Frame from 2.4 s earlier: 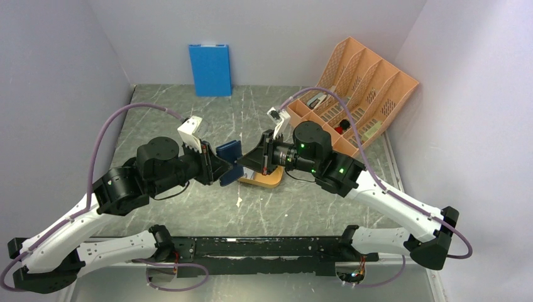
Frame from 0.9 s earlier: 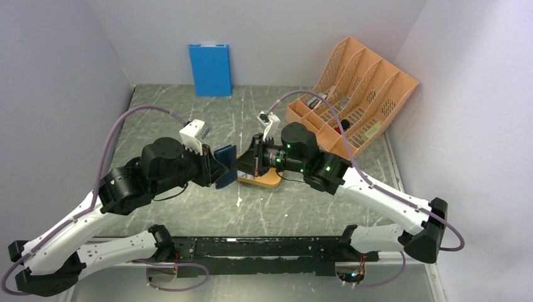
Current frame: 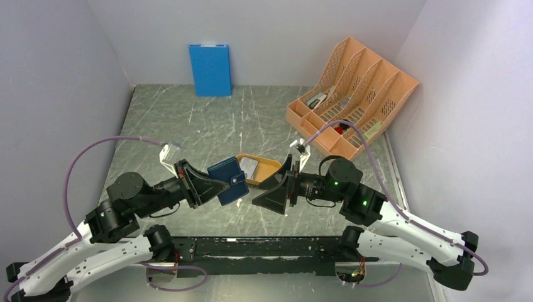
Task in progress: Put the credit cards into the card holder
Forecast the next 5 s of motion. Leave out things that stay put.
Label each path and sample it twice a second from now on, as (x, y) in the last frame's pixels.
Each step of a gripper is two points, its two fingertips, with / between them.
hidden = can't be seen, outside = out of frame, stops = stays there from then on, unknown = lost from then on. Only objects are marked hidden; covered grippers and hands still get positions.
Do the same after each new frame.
navy blue card holder: (228, 181) (231, 184) (227, 185) (228, 186) (231, 188) (235, 185) (236, 183) (232, 169) (227, 154) (224, 153) (222, 153)
robot's left gripper: (229, 182)/(229, 183) (232, 185)/(232, 187) (231, 184)/(231, 187) (232, 181)/(231, 195) (229, 182)/(229, 193) (234, 187)/(234, 191) (232, 185)/(233, 186) (227, 158)/(228, 159) (224, 158)/(226, 159) stops
robot's right gripper: (253, 199)/(258, 185) (244, 197)/(243, 186) (236, 196)/(236, 195) (234, 197)/(235, 195) (239, 198)/(240, 196) (242, 196)/(242, 194) (244, 197)/(245, 190) (252, 163)/(259, 156) (241, 150)/(249, 146) (238, 154)/(242, 152) (238, 153)/(244, 151)

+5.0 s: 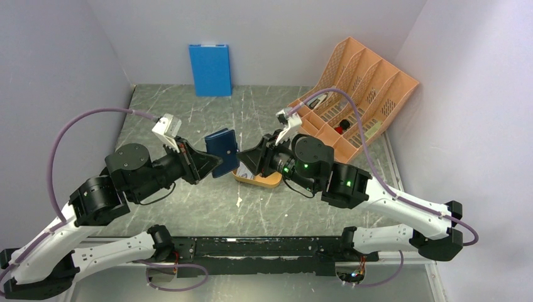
robot's right gripper: (238, 153)/(244, 151) (237, 150)/(242, 148) (237, 150)/(239, 149) (239, 149)/(239, 149) (233, 155)/(233, 155) (232, 152)/(232, 152) (230, 153)/(230, 153) (230, 153)/(230, 153) (230, 153)/(230, 153) (226, 153)/(226, 153) (225, 153)/(225, 153)

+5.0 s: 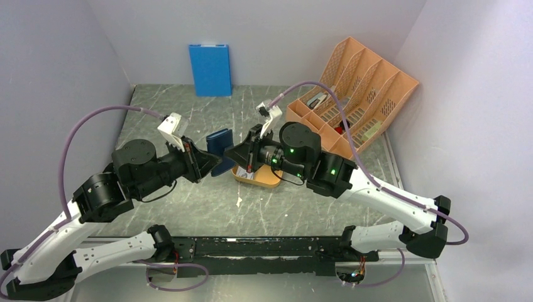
navy blue card holder: (221, 152) (221, 154) (220, 155) (220, 155) (220, 154) (219, 153) (217, 151) (216, 154) (216, 157) (214, 171) (211, 184)
robot's left gripper: (221, 158)/(222, 158) (220, 160)/(221, 161) (219, 160)/(221, 161) (219, 161)/(220, 162) (220, 161)/(221, 162) (219, 160)/(220, 161) (219, 159)/(220, 160) (218, 161)/(219, 162) (215, 162)/(216, 163) (213, 187)/(214, 188) (209, 193)/(210, 193)
robot's right gripper: (224, 153)/(224, 153) (233, 153)/(233, 153) (228, 156)/(228, 156) (227, 155)/(227, 155) (227, 154)/(227, 154) (225, 153)/(225, 153) (223, 151)/(223, 151) (221, 153)/(221, 153) (218, 165)/(232, 158) (242, 174)/(260, 163) (250, 175)/(268, 165)

